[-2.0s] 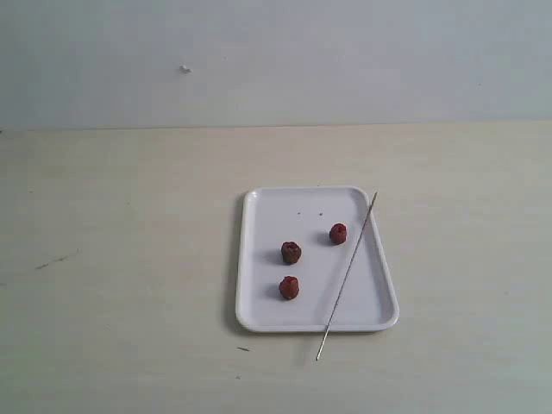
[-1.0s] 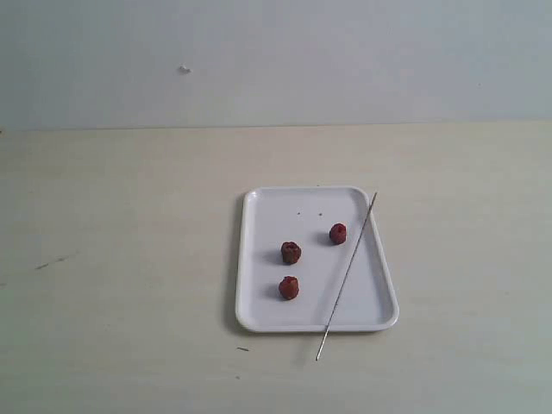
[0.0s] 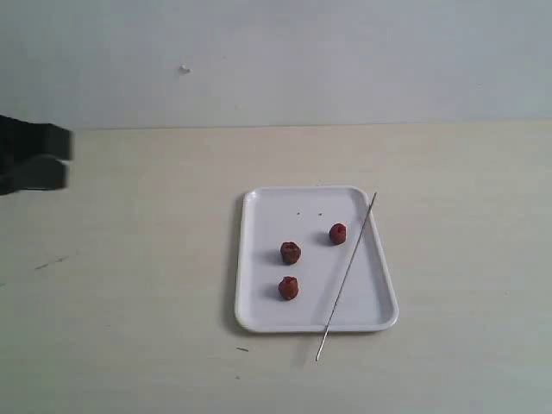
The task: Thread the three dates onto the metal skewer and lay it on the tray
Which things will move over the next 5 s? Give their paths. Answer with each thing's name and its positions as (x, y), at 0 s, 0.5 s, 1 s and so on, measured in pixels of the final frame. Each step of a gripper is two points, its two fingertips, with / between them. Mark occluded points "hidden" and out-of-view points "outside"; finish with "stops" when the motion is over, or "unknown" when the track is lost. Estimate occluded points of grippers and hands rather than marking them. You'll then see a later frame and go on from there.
thin metal skewer: (347, 275) (347, 275) (347, 275) (347, 275) (347, 275) (347, 275) (347, 275) (350, 275) (344, 237) (249, 227) (154, 216)
robot's left gripper: (64, 176)/(65, 176) (293, 263)/(297, 265) (320, 271)/(345, 284) (330, 280)/(356, 292) (324, 300)/(349, 313) (324, 301)/(349, 313) (324, 301)/(349, 313) (336, 307)/(338, 308) (340, 263)/(342, 264) (300, 268)/(302, 270) (134, 248)/(136, 249)

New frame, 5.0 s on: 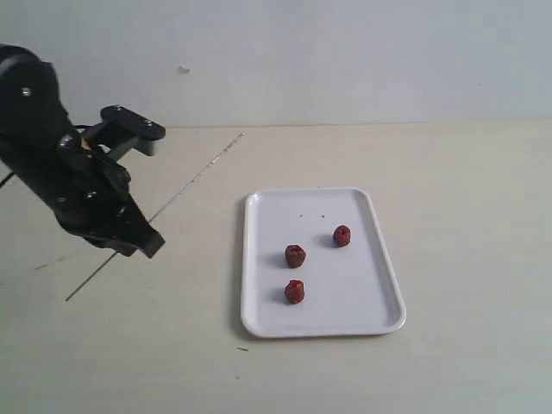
thin metal skewer: (154, 216) (147, 222) (145, 227) (151, 229) (152, 239) (143, 257) (136, 259) (137, 258) (137, 258) (139, 257) (149, 246)
robot's left gripper: (134, 248)/(136, 249) (125, 237)/(127, 239) (113, 264)/(115, 265) (120, 260)/(122, 262) (127, 262)/(128, 263) (96, 281)/(97, 283) (93, 280)/(93, 282) (93, 280)/(94, 282) (94, 280)/(94, 282) (95, 279)/(96, 280) (99, 278)/(99, 280)
robot's right gripper: outside outside outside outside (516, 96)/(517, 96) (345, 221)/(370, 203) (326, 243)/(352, 222) (324, 249)/(349, 229) (327, 257)/(351, 236) (329, 255)/(349, 236) (335, 253)/(350, 241)

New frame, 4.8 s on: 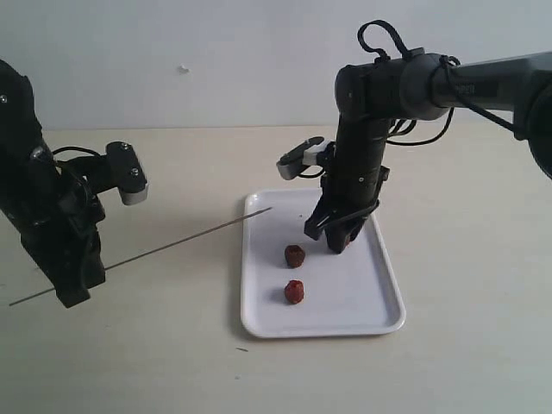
thin metal skewer: (141, 256) (160, 230) (178, 204) (190, 182) (196, 176) (204, 176) (210, 176) (210, 176) (215, 174) (222, 172) (233, 167)
robot's left gripper: (98, 279)/(98, 281) (114, 252)/(114, 254) (138, 230)/(139, 232) (153, 207)/(154, 209) (156, 196)/(156, 198) (155, 197)/(155, 199) (166, 198)/(167, 200) (166, 198)/(167, 200) (166, 197)/(167, 199) (180, 195)/(180, 197) (181, 190)/(182, 192)
robot's right gripper: (333, 253)/(347, 241) (336, 205)/(353, 201) (310, 137)/(323, 145) (303, 128)/(316, 137) (303, 128)/(316, 137) (303, 128)/(316, 136) (309, 126)/(321, 134) (320, 123)/(331, 131) (319, 129)/(330, 137) stops

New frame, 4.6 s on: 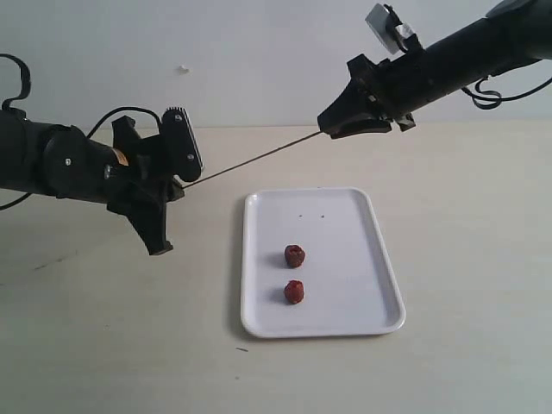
thin metal skewer: (223, 172) (235, 166) (246, 160) (260, 154) (263, 149) (264, 145) (191, 72) (220, 76) (221, 77) (223, 78) (235, 90)
red date: hidden hidden hidden (342, 124) (343, 119) (344, 112) hidden hidden hidden hidden hidden
robot's left gripper: (180, 194)/(180, 196) (183, 187)/(183, 189) (198, 180)/(198, 182) (211, 174)/(211, 176) (212, 171)/(213, 173) (212, 170)/(212, 172) (191, 127)/(193, 128) (214, 128)/(215, 128) (217, 128)/(219, 129) (220, 130)/(222, 131) (225, 137)/(227, 138)
robot's right gripper: (317, 126)/(328, 135) (316, 126)/(328, 135) (315, 124)/(326, 133) (312, 125)/(323, 134) (303, 119)/(324, 136) (305, 80)/(333, 96) (344, 34)/(381, 36) (331, 31)/(365, 41) outside outside outside

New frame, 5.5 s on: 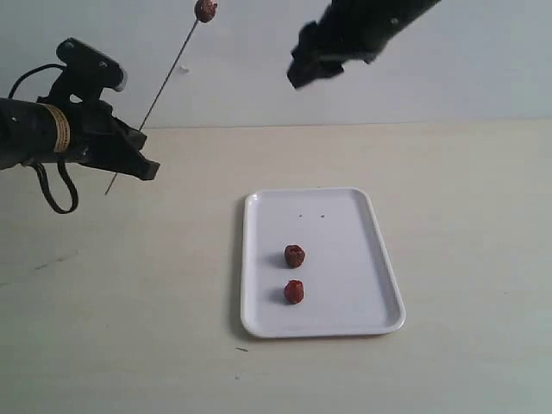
thin metal skewer: (160, 94) (142, 99) (132, 103) (133, 102) (135, 100) (135, 100) (135, 100) (144, 112) (153, 124) (193, 157) (240, 197)
red date: (205, 9) (193, 20) (186, 26) (187, 26) (190, 23) (190, 23) (190, 23) (196, 33) (202, 44) (247, 77) (303, 116)
dark red date: (295, 256) (295, 256) (295, 256) (295, 256) (295, 256) (295, 256) (296, 255) hidden hidden hidden (347, 76)
robot's left gripper: (139, 139)/(141, 140) (107, 146)/(108, 147) (108, 146)/(109, 147) (108, 145)/(110, 146) (111, 144)/(113, 145) (111, 144)/(113, 145) (111, 144)/(113, 145) (112, 143)/(113, 145) (128, 160)/(129, 161) (185, 234)/(187, 236) (214, 245)/(215, 246)
robot's right gripper: (291, 84)/(323, 69) (270, 238)/(305, 217) (275, 260)/(311, 240) (275, 268)/(309, 250) (287, 272)/(309, 259) (282, 268)/(307, 254) (286, 265)/(302, 256) (314, 230)/(327, 223) (335, 120)/(346, 126) (333, 70)/(340, 81) (331, 68)/(338, 79)

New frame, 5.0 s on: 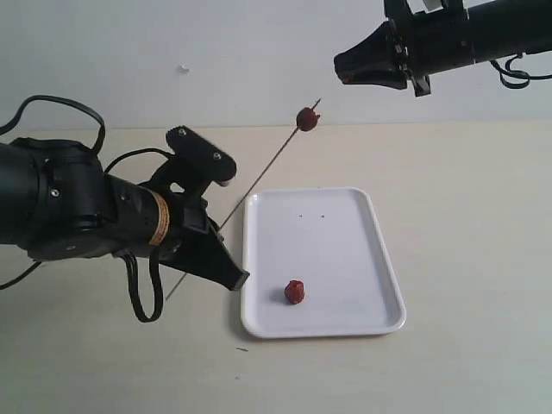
thin metal skewer: (243, 199) (265, 190) (265, 190) (263, 191) (263, 191) (262, 191) (261, 192) (256, 195) stops
red date: (307, 119) (331, 107) (331, 107) (328, 109) (328, 108) (327, 107) (324, 108) (319, 110) (316, 110) (314, 109) (308, 116)
robot's left gripper: (214, 243)/(216, 244) (237, 236)/(239, 238) (231, 240)/(232, 241) (233, 239)/(235, 240) (233, 239)/(235, 240) (233, 239)/(235, 240) (233, 239)/(235, 240) (229, 241)/(230, 243) stops
robot's right gripper: (331, 68)/(338, 79) (332, 71)/(339, 81) (332, 71)/(339, 82) (332, 73)/(339, 83) (333, 77)/(340, 87) (332, 72)/(339, 83) (328, 72)/(335, 84) (327, 73)/(334, 84) (320, 79)/(327, 90) (314, 84)/(321, 94) (302, 101)/(311, 110)

